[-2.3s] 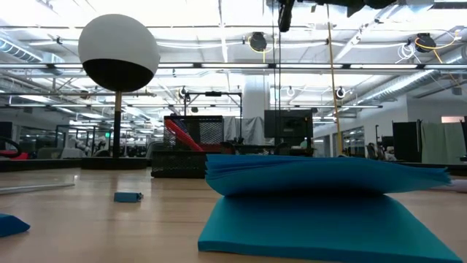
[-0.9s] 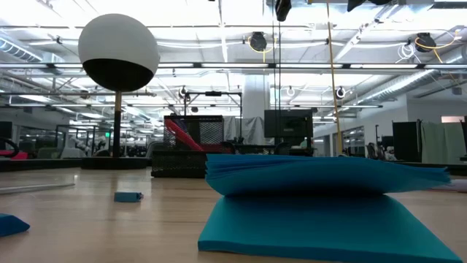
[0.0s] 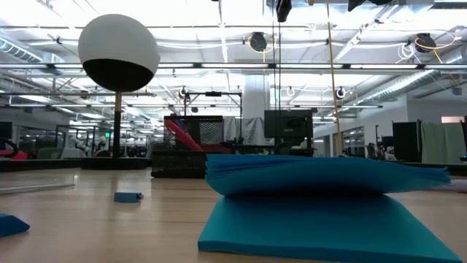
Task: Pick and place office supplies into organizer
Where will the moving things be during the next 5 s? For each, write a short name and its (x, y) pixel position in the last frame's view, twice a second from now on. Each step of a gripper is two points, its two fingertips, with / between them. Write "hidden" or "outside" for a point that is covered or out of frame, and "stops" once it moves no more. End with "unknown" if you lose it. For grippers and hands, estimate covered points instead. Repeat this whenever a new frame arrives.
black pen: hidden hidden (217, 2) (208, 31) (196, 68) (193, 93) (196, 114) (199, 137) stops
robot's left gripper: outside outside outside (218, 27)/(219, 25) (206, 60)/(206, 58) (207, 73)/(207, 71) (210, 91)/(211, 89) (207, 102)/(210, 95) (218, 77)/(220, 62) (243, 13)/outside outside

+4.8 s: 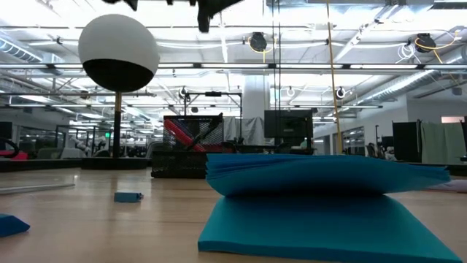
light pink pen: (444, 186) (444, 186) (444, 186) (444, 186) (444, 186) (444, 186) (444, 186) (444, 186) (382, 143) (307, 69) (266, 25)
robot's right gripper: outside outside (384, 28)/(382, 37) (414, 89)/(413, 97) (443, 121)/(442, 128) (455, 131)/(455, 137) outside outside (421, 138)/(421, 140) (311, 63)/(312, 65) (267, 20)/(267, 21)

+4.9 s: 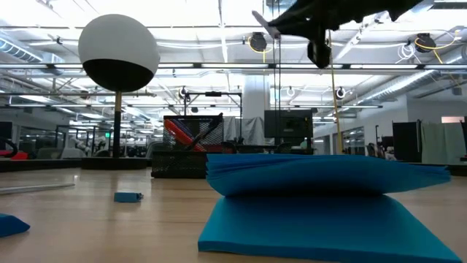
robot's right gripper: (272, 28)/(272, 30) outside outside outside outside (262, 1)/(262, 1) (267, 33)/(267, 33) (268, 27)/(268, 27) (268, 22)/(268, 22) (267, 21)/(267, 21) (270, 18)/(270, 18)

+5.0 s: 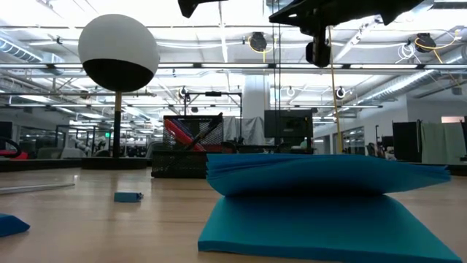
light pink pen: hidden hidden hidden hidden hidden hidden hidden hidden (332, 132) (343, 94) (297, 58)
robot's left gripper: outside outside outside outside outside outside outside outside outside (230, 2)/outside outside
robot's right gripper: (270, 18)/(270, 18) (282, 60)/(282, 60) (291, 84)/(291, 84) (305, 103)/(321, 113) (303, 137)/(322, 144) (292, 174)/(309, 176) (305, 183)/(307, 183) (312, 173)/(313, 173) (338, 117)/(339, 117) (347, 91)/(348, 92) (298, 58)/(299, 60)

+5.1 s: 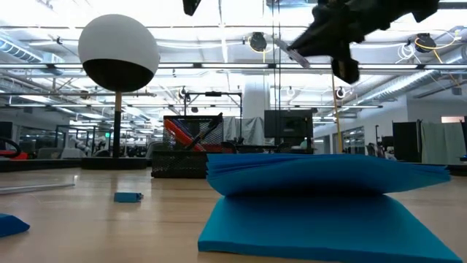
robot's right gripper: (292, 51)/(293, 53) (273, 16)/(273, 18) outside outside outside outside outside outside outside outside outside

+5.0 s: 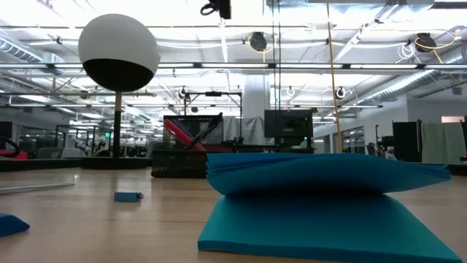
robot's right gripper: outside outside outside outside outside outside outside outside outside outside (223, 6)/(224, 8)

